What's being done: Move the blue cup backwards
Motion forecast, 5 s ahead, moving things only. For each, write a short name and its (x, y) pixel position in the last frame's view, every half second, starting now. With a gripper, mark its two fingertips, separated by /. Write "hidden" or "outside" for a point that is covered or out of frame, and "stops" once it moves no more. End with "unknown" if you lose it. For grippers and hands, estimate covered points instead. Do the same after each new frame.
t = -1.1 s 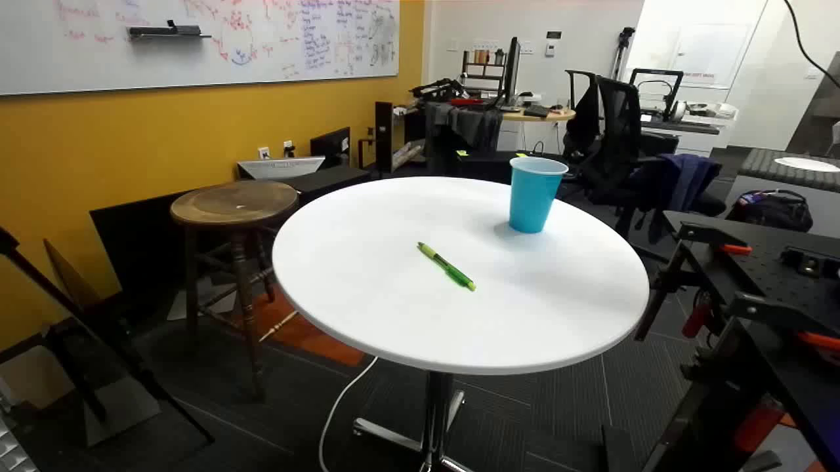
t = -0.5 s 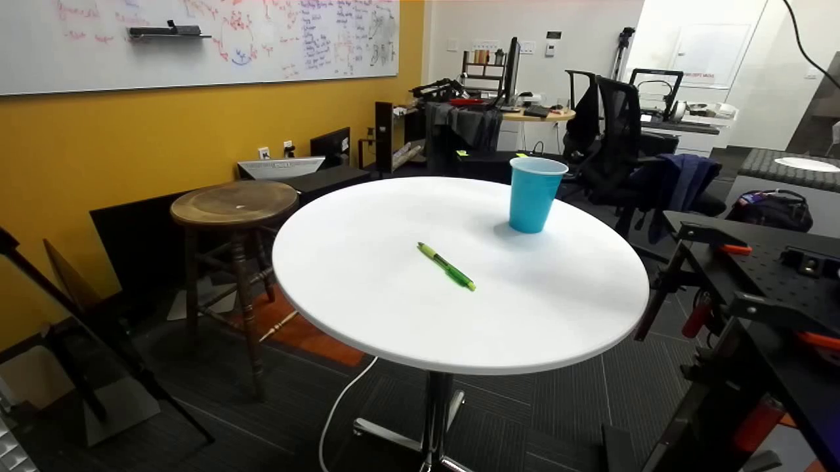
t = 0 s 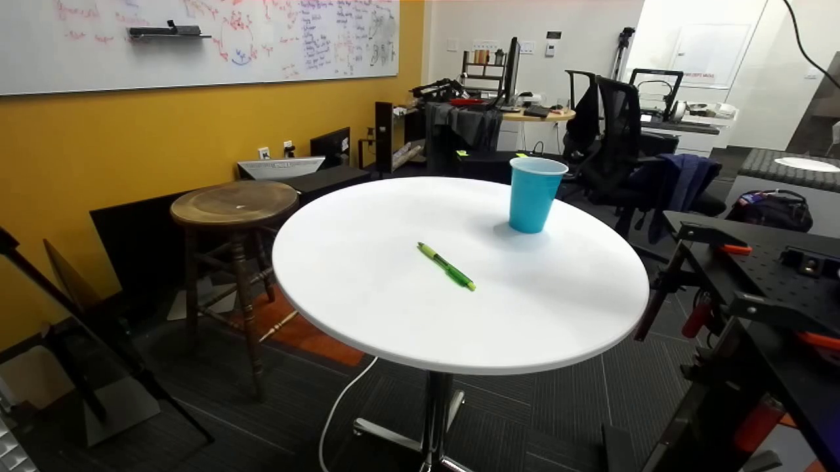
blue plastic cup: (534, 194) (534, 194) (534, 194) (534, 194) (534, 194) (534, 194) (534, 194) (534, 194) (530, 194) (524, 194) (513, 183)
gripper: outside outside (539, 44)/(543, 44) (537, 59)/(541, 62) (544, 74)/(550, 79) (542, 106)/(549, 115) (530, 139)/(536, 153) (522, 163)/(529, 179) (525, 182)/(530, 194) (527, 190)/(528, 193) (517, 179)/(517, 180)

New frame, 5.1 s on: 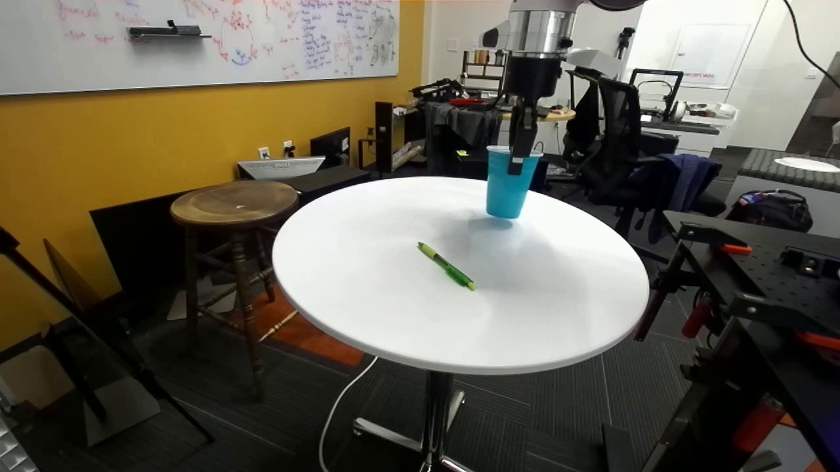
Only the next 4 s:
blue plastic cup: (511, 181) (478, 132) (446, 115) (419, 135) (407, 162) (404, 172) stops
gripper: (513, 174)/(514, 175) (481, 125)/(481, 126) (449, 107)/(449, 108) (420, 129)/(421, 130) (411, 160)/(412, 161) (406, 159)/(412, 170) (409, 139)/(419, 158) (430, 105)/(429, 124) (442, 81)/(436, 97)

